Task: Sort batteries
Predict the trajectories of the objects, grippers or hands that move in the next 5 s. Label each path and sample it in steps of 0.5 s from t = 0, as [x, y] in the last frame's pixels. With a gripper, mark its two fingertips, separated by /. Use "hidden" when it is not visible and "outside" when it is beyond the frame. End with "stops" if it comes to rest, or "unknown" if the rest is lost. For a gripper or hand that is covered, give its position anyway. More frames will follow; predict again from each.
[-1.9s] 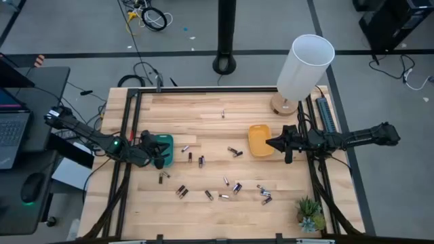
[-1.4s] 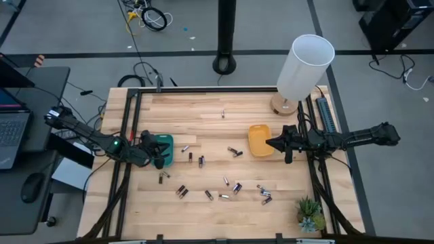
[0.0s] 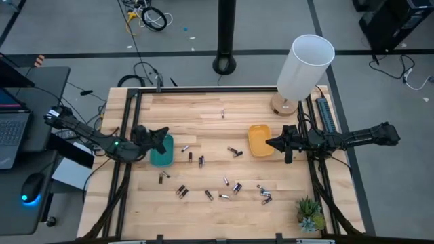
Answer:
robot's left gripper: [169, 128]/[169, 129] [169, 126]/[169, 126] [169, 125]/[169, 125] [173, 133]/[172, 133] [177, 139]/[178, 141] [191, 153]/[193, 156] [196, 189]/[198, 193] [209, 191]/[208, 197] [213, 190]/[210, 196] [214, 192]/[210, 199] [212, 194]/[208, 200]
robot's right gripper: [265, 142]/[265, 141] [266, 137]/[266, 137] [274, 125]/[274, 124] [248, 121]/[248, 121] [237, 125]/[239, 123] [239, 133]/[240, 129] [246, 129]/[247, 125] [256, 136]/[255, 132] [266, 134]/[266, 131] stops

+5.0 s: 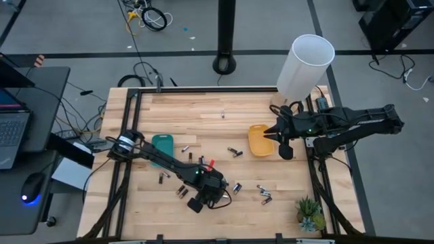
black and copper battery: hidden hidden [203, 184] [193, 157] hidden hidden [160, 153] stops
robot's left gripper: [212, 194]/[208, 200] [206, 195]/[205, 196] [195, 173]/[194, 175] [174, 142]/[173, 145] [160, 147]/[161, 151] [172, 147]/[174, 152] [189, 150]/[193, 153] [187, 153]/[192, 154] [188, 155]/[192, 156] [188, 157]/[190, 158] [187, 152]/[188, 153]
robot's right gripper: [264, 137]/[264, 133] [264, 137]/[264, 133] [263, 136]/[263, 132] [261, 133]/[261, 129] [260, 133]/[260, 129] [259, 132]/[260, 128] [258, 131]/[259, 127] stops

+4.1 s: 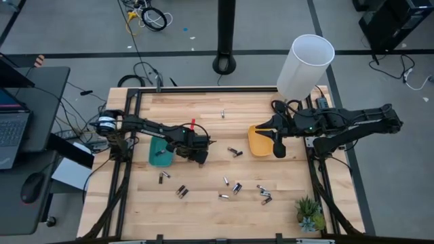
robot's left gripper: [187, 156]/[192, 157] [188, 157]/[190, 158] [184, 150]/[186, 151] [160, 149]/[162, 150] [169, 140]/[174, 145] [190, 133]/[194, 137] [196, 134]/[199, 139] [189, 142]/[193, 147] [174, 143]/[178, 148] stops
robot's right gripper: [256, 132]/[256, 128] [256, 132]/[256, 128] [256, 132]/[256, 128] [256, 132]/[256, 128] [255, 136]/[255, 132] [250, 176]/[248, 171] [240, 171]/[239, 165] [233, 154]/[233, 149] [231, 153]/[232, 148] [230, 151]/[230, 148] [230, 143]/[230, 141]

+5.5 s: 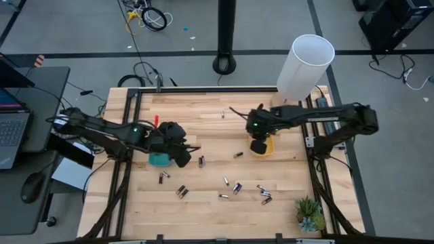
black and copper battery: hidden [228, 138] [221, 143] [218, 142] hidden hidden hidden [161, 163] hidden [163, 162] [163, 162]
robot's left gripper: [186, 140]/[190, 145] [204, 144]/[207, 148] [214, 131]/[216, 135] [223, 130]/[225, 136] [224, 129]/[226, 133] [222, 130]/[223, 131] [185, 134]/[186, 135] [164, 141]/[169, 144] [188, 161]/[192, 168] [198, 163]/[205, 168] [195, 161]/[203, 165]
robot's right gripper: [253, 137]/[253, 136] [227, 141]/[228, 139] [219, 147]/[219, 145] [217, 143]/[217, 141] [215, 138]/[215, 137] [216, 139]/[217, 134] [226, 141]/[228, 136] [224, 148]/[226, 143] [231, 157]/[232, 152] stops

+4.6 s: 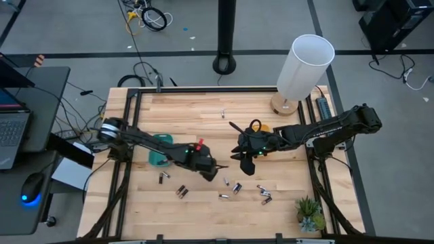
robot's left gripper: [199, 163]/[206, 168] [197, 161]/[204, 164] [196, 162]/[202, 165] [198, 160]/[200, 161] [198, 159]/[200, 160] [203, 150]/[204, 151] [167, 149]/[169, 150] [159, 154]/[161, 157] [159, 152]/[165, 158] [170, 151]/[176, 157] [172, 154]/[178, 160]
robot's right gripper: [231, 157]/[232, 152] [229, 158]/[230, 152] [230, 160]/[230, 154] [230, 162]/[230, 156] [230, 161]/[230, 156] [229, 154]/[230, 149] [229, 151]/[230, 146] [236, 159]/[236, 154] [240, 170]/[240, 161] [230, 179]/[231, 171] [228, 187]/[229, 180]

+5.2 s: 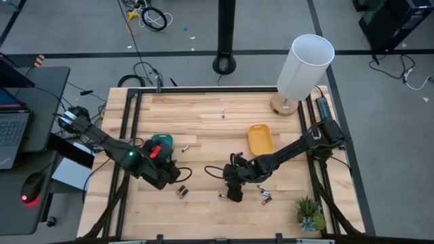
slim silver battery: [226, 181] hidden hidden [217, 161] hidden hidden hidden hidden hidden hidden hidden
robot's left gripper: [171, 154]/[176, 160] [166, 157]/[172, 163] [168, 162]/[174, 168] [170, 158]/[176, 165] [176, 162]/[182, 167] [176, 163]/[182, 167] [176, 163]/[182, 168] [176, 161]/[182, 166] [177, 162]/[183, 166] [177, 162]/[183, 166] [177, 158]/[183, 163]
robot's right gripper: [226, 186]/[227, 179] [227, 182]/[228, 175] [227, 177]/[227, 175] [222, 164]/[222, 164] [211, 143]/[213, 137] [208, 143]/[209, 139] [221, 164]/[219, 159] [232, 171]/[229, 162] [230, 169]/[228, 163] [229, 168]/[229, 167] [228, 160]/[228, 159]

